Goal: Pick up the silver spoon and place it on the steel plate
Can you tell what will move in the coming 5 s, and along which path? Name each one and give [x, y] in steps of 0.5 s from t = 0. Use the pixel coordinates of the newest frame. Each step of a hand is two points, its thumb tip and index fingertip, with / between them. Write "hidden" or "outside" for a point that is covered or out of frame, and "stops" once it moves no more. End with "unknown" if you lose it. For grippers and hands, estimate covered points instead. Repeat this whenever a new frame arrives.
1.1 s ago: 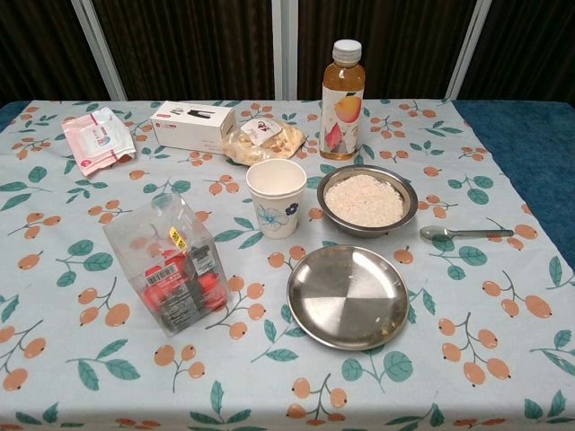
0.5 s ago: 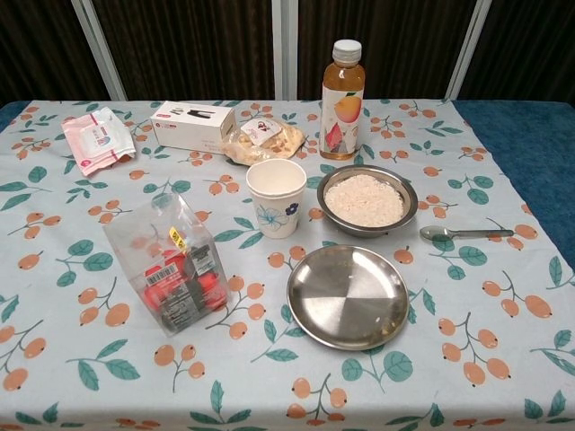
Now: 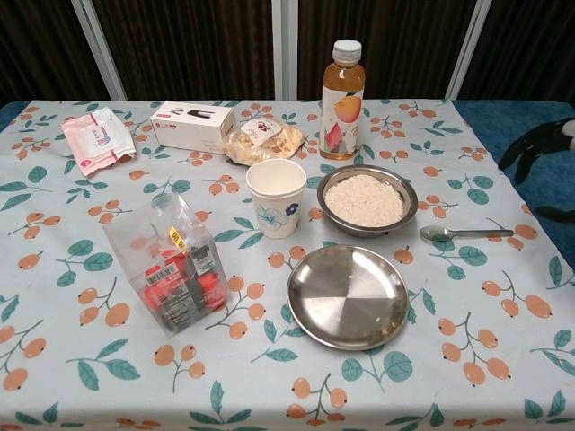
silver spoon: [463, 233] [463, 233] [463, 233] [462, 233] [462, 232] [464, 214] [454, 174] [406, 181] [384, 195] [388, 189] [404, 166]
five-fingered robot hand: [535, 211]/[517, 181] [482, 234]/[479, 218] [483, 241]/[483, 226] [482, 242]/[486, 229] [479, 240]/[487, 231] [482, 221]/[490, 212] [475, 174]/[478, 166] [427, 173]/[417, 170] [402, 187]/[396, 184] [407, 185]/[402, 182] [427, 167]/[418, 161]

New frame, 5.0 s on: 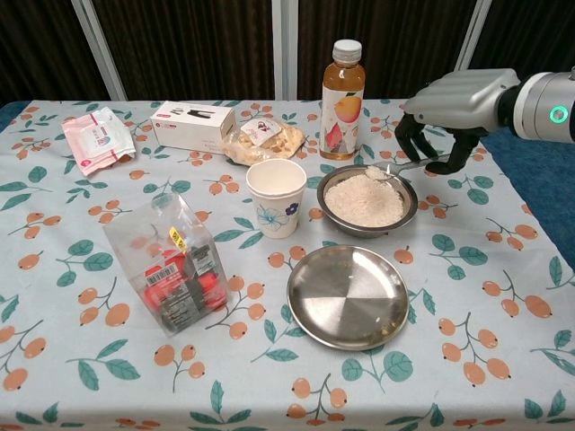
silver spoon: [404, 166] [362, 143] [309, 151] [289, 149] [280, 143] [284, 141] [309, 158] [339, 202] [349, 273] [359, 279] [364, 290]
five-fingered robot hand: [427, 167]/[418, 161] [384, 142]/[374, 136] [333, 141]/[322, 138] [311, 127]/[299, 127] [298, 122]/[286, 126] [302, 124]/[289, 128] [330, 149]/[327, 145] [359, 203]/[367, 188] [364, 273]/[357, 252] [398, 264]/[351, 219] [479, 226]/[429, 151]

